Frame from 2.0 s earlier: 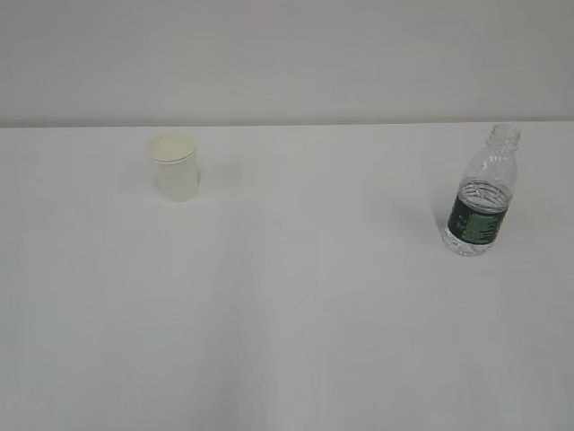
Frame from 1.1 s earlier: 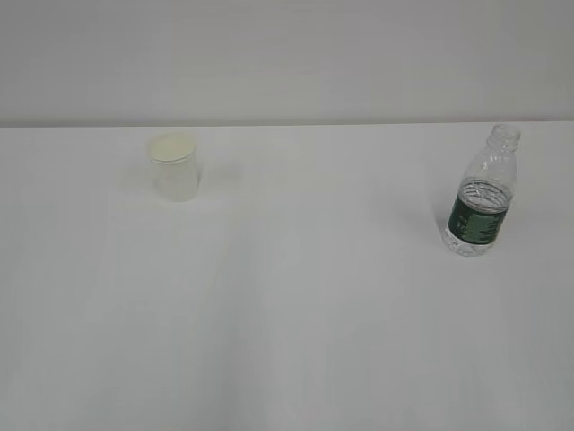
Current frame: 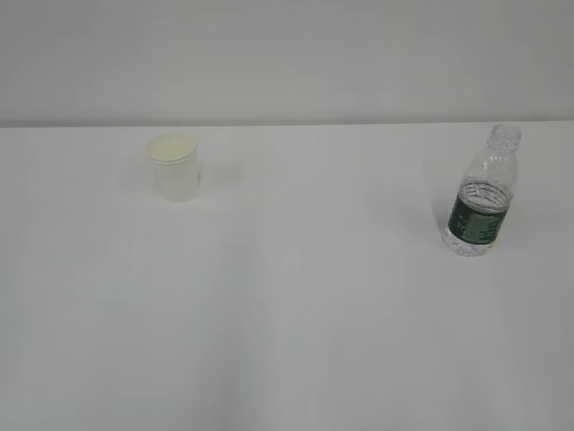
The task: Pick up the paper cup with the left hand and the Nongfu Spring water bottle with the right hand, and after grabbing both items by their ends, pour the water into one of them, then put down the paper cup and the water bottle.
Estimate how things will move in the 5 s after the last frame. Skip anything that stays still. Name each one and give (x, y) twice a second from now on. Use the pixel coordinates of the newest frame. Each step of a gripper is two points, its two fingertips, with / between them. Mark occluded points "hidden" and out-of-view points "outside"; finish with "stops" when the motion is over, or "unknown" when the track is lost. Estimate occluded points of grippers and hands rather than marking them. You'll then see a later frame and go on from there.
robot's left gripper: outside outside outside outside outside outside outside outside/(31, 230) (8, 307)/(48, 313) (14, 285)/(55, 293) (45, 310)/(84, 318)
robot's right gripper: outside outside outside outside outside outside (566, 172)/outside (551, 262)/outside (549, 259)/outside (535, 258)/outside (512, 294)/(565, 285)

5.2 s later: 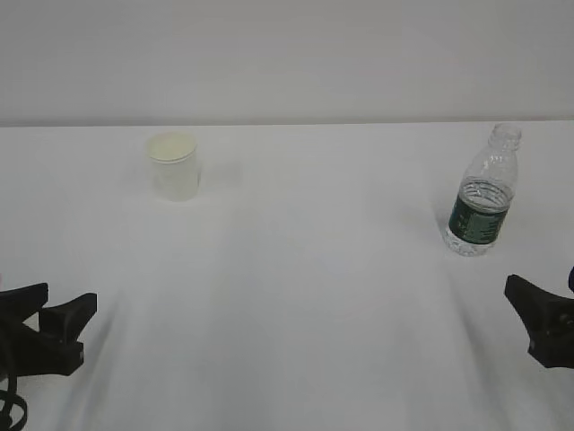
robot's left gripper: (49, 296)/(88, 303) (59, 253)/(108, 258) (53, 250)/(105, 253) (58, 252)/(109, 255) (79, 213)/(129, 214) (114, 212)/(160, 215) (118, 214)/(162, 218) (96, 205)/(136, 211) (112, 186)/(149, 195) (119, 196)/(155, 205) (121, 185)/(157, 194)
robot's right gripper: (510, 288)/(564, 279) (512, 267)/(567, 256) (522, 264)/outside (503, 259)/(556, 251) (486, 244)/(538, 237) (483, 225)/(533, 217) (480, 219)/(530, 212) (474, 232)/(523, 224) (469, 233)/(517, 225) (459, 230)/(505, 222) (453, 226)/(498, 220)

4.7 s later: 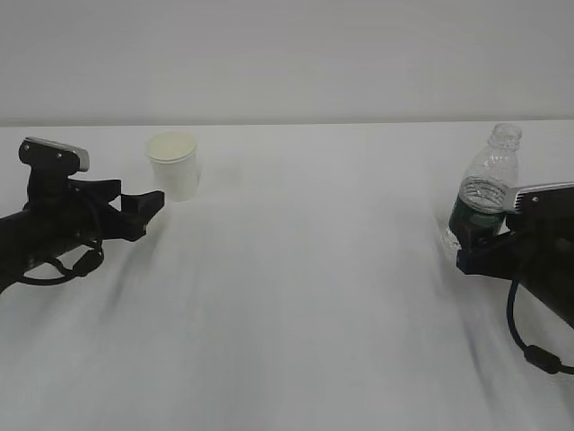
clear water bottle with green label: (483, 194) (480, 192) (480, 191) (479, 191) (478, 190) (478, 190) (477, 190) (483, 176) (487, 146) (488, 127) (487, 122)
robot's left gripper: (121, 187)/(156, 196) (121, 185)/(157, 194) (123, 186)/(158, 195) (124, 185)/(159, 195) (124, 185)/(159, 195) (125, 185)/(159, 195) (125, 185)/(159, 195) (125, 185)/(159, 195) (120, 172)/(155, 180) (119, 174)/(154, 182) (123, 196)/(159, 204)
robot's right gripper: (458, 225)/(504, 219) (453, 215)/(497, 209) (448, 203)/(492, 197) (442, 209)/(485, 203) (440, 204)/(482, 199) (441, 208)/(480, 203) (441, 208)/(476, 203) (446, 196)/(480, 191) (445, 167)/(482, 159) (444, 155)/(480, 143) (445, 148)/(482, 135)

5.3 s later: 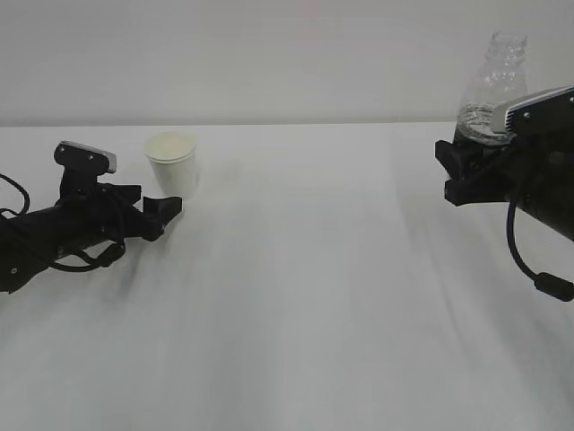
white paper cup: (175, 167) (175, 167) (175, 166) (175, 165) (179, 163) (186, 158) (187, 157) (181, 160) (185, 155) (193, 147) (249, 162)
robot's left gripper: (138, 193)/(172, 202) (142, 186)/(174, 193) (150, 175)/(180, 183) (158, 167)/(187, 175) (168, 166)/(196, 174) (173, 159)/(201, 167) (174, 161)/(202, 169) (174, 164)/(197, 171) (173, 167)/(192, 177) (190, 150)/(203, 163) (227, 143)/(235, 158)
robot's right gripper: (442, 150)/(478, 137) (439, 151)/(475, 137) (439, 151)/(475, 137) (439, 151)/(475, 137) (438, 150)/(474, 136) (438, 150)/(474, 136) (437, 151)/(472, 137) (436, 151)/(471, 137) (434, 152)/(470, 137) (433, 153)/(468, 138) (430, 150)/(465, 133)

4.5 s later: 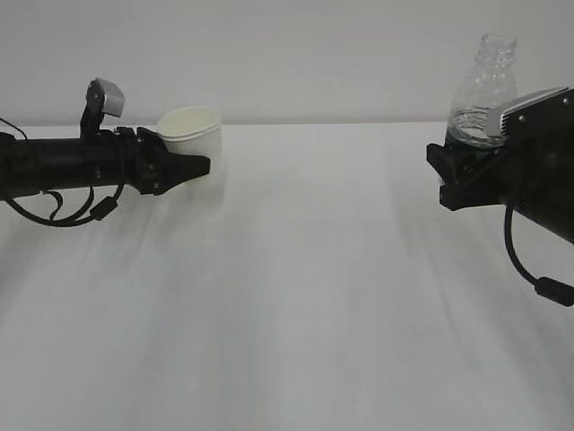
white paper cup: (193, 146) (252, 163) (311, 180) (359, 192) (362, 194) (388, 218) (396, 209) (396, 204) (391, 199) (387, 205) (386, 208)
clear water bottle with green label: (478, 122) (477, 119) (476, 116) (474, 116) (469, 126) (467, 136) (467, 137) (474, 128) (476, 123) (474, 122) (472, 122)
robot's left gripper: (191, 149)/(203, 162) (230, 143)/(238, 159) (307, 170)/(313, 190) (356, 192)/(364, 215) (354, 191)/(363, 215) (383, 216)/(391, 244) (386, 206)/(396, 232) (387, 199)/(397, 224) (384, 198)/(395, 222) (378, 198)/(388, 223) (377, 205)/(386, 230)
robot's right gripper: (432, 153)/(467, 138) (430, 149)/(465, 132) (433, 138)/(469, 119) (430, 150)/(463, 127) (429, 161)/(460, 133) (432, 169)/(460, 136) (434, 163)/(459, 125) (449, 148)/(475, 109) (454, 142)/(479, 102) (455, 138)/(478, 96) (457, 138)/(477, 95)

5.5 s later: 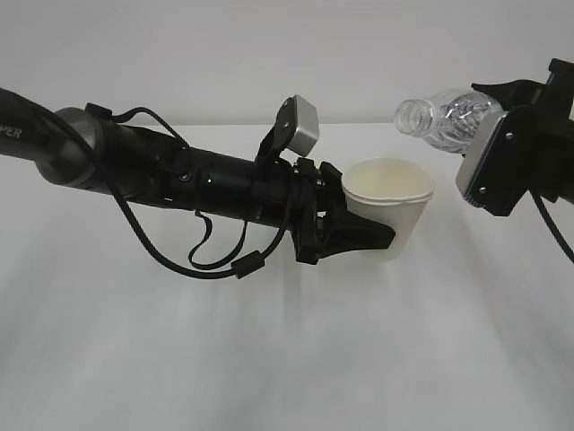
robot's right gripper: (458, 136)/(476, 93) (459, 136)/(476, 92) (460, 136)/(475, 92) (461, 135)/(475, 92) (461, 134)/(474, 91) (462, 129)/(474, 85) (462, 122)/(474, 79) stops

